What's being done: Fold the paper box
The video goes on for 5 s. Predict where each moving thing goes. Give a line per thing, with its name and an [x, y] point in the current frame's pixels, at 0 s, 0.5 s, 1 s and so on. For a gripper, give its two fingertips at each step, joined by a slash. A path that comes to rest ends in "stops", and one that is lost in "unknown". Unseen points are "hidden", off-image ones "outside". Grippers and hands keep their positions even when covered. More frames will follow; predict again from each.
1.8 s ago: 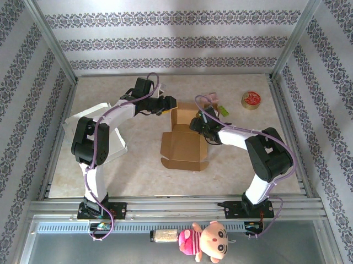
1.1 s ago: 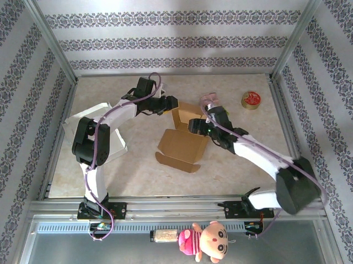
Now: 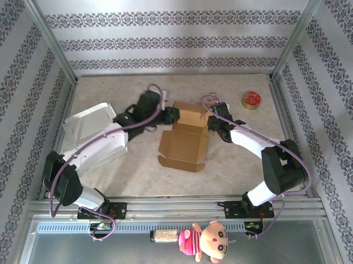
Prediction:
robot's left gripper: [174, 114]/[178, 114] [194, 148]/[194, 148] [200, 144]/[200, 144] [200, 143]/[200, 143] [203, 142]/[203, 142] [202, 142]/[202, 142] [202, 142]/[202, 142] [197, 142]/[199, 142] [180, 114]/[186, 114] [169, 106]/[178, 104] [175, 109]/[181, 106]
robot's right gripper: [214, 121]/[217, 122] [214, 122]/[217, 123] [212, 123]/[214, 124] [212, 123]/[213, 123] [212, 123]/[214, 124] [212, 123]/[214, 124] [207, 128]/[208, 129] [208, 129]/[209, 130] [208, 129]/[209, 129] [207, 129]/[209, 129] [201, 127]/[204, 128]

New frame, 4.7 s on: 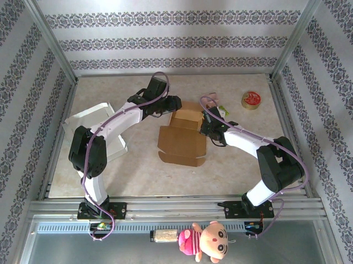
brown cardboard box: [184, 134] [187, 134] [191, 134] [192, 134] [193, 134] [192, 134] [191, 132] [190, 131] [188, 130] [200, 126] [209, 124]
robot's left gripper: [172, 108]/[179, 105] [175, 109]/[181, 107] [174, 111]/[180, 109] [174, 110]/[181, 108] [175, 110]/[181, 109] [174, 110]/[180, 108] [173, 109]/[179, 107] [170, 109]/[176, 107] [169, 109]/[175, 107] [159, 109]/[169, 106] [122, 105]/[137, 101]
robot's right gripper: [207, 128]/[209, 129] [196, 126]/[200, 128] [191, 128]/[202, 129] [215, 114]/[229, 106] [217, 120]/[223, 110] [204, 119]/[207, 110] [199, 114]/[204, 109] [198, 110]/[200, 110] [196, 112]/[198, 112] [197, 112]/[197, 112] [195, 113]/[195, 113]

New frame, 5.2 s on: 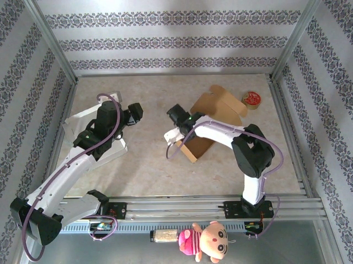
brown cardboard box: [210, 124] [204, 130] [200, 133] [200, 133] [201, 132] [190, 129] [185, 127] [182, 122] [179, 116] [176, 112] [172, 113]
robot's left gripper: [123, 111]/[138, 106] [127, 109]/[142, 105] [139, 105]/[155, 107] [172, 116]/[182, 131] [179, 122]/[187, 138] [165, 108]/[178, 119] [144, 101]/[158, 105] [155, 111]/[162, 115] [158, 114]/[159, 114] [153, 99]/[153, 99] [153, 98]/[154, 98]
robot's right gripper: [185, 130]/[185, 130] [179, 144]/[177, 141] [184, 120]/[192, 108] [227, 118]/[245, 123] [228, 132]/[234, 135] [212, 116]/[212, 116] [199, 106]/[199, 106] [198, 105]/[198, 105] [195, 103]/[195, 103] [188, 91]/[188, 91] [186, 98]/[187, 98]

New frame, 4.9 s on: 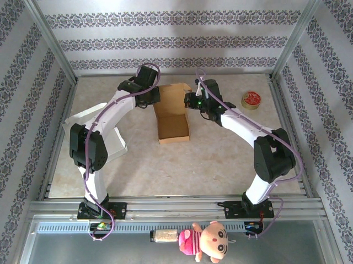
brown cardboard box: [172, 113] [172, 114] [174, 114] [175, 114] [173, 117] [174, 116] [180, 117] [184, 118] [183, 119] [183, 119] [180, 120]
robot's left gripper: [153, 99]/[153, 99] [153, 100]/[153, 100] [154, 100]/[154, 100] [155, 100]/[155, 100] [155, 102]/[155, 102] [155, 110]/[155, 110] [155, 114]/[159, 113] [154, 124]/[162, 123] [151, 96]/[161, 94] [166, 99]/[177, 98] [163, 124]/[167, 124]
robot's right gripper: [186, 98]/[186, 98] [185, 100]/[186, 100] [186, 102]/[186, 102] [187, 97]/[187, 97] [187, 105]/[188, 105] [188, 111]/[188, 111] [191, 119]/[196, 121] [196, 130]/[205, 132] [203, 113]/[216, 117] [197, 115]/[209, 121] [193, 121]/[202, 124]

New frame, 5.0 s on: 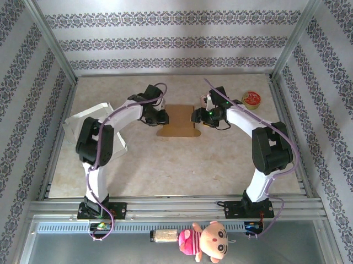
brown cardboard box: [180, 120] [177, 123] [178, 125] [174, 129] [169, 133] [166, 136] [168, 135] [168, 134] [166, 128] [157, 120] [152, 118]
robot's left gripper: [163, 124]/[167, 124] [155, 118]/[166, 116] [163, 129]/[168, 128] [154, 114]/[164, 111] [148, 132]/[159, 128] [135, 137]/[146, 131] [149, 137]/[157, 129] [160, 136]/[164, 130] [161, 132]/[164, 127] [149, 118]/[154, 113] [148, 121]/[152, 115]
robot's right gripper: [193, 121]/[202, 124] [190, 118]/[202, 120] [189, 126]/[194, 127] [186, 115]/[197, 117] [182, 125]/[187, 126] [179, 131]/[181, 132] [181, 131]/[182, 132] [181, 130]/[182, 132] [181, 127]/[187, 132] [162, 142]/[172, 122] [161, 130]/[165, 114]

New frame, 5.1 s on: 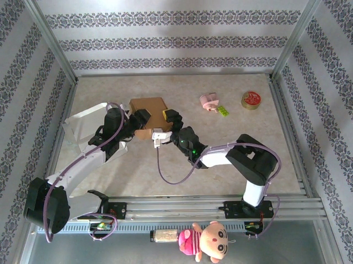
brown cardboard box: [151, 118] [153, 119] [159, 126] [166, 133] [172, 141] stops
robot's left gripper: [146, 121]/[151, 115] [147, 121]/[151, 114] [121, 111]/[137, 102] [105, 127]/[123, 122] [120, 135]/[137, 132] [132, 127]/[149, 130] [139, 126]/[155, 134] [140, 127]/[154, 134] [144, 130]/[154, 135] [145, 132]/[153, 135] [147, 130]/[154, 133]
robot's right gripper: [160, 126]/[164, 111] [162, 125]/[165, 117] [171, 123]/[174, 114] [177, 133]/[176, 124] [181, 144]/[181, 128] [184, 132]/[193, 121] [194, 132]/[200, 129] [193, 131]/[196, 129] stops

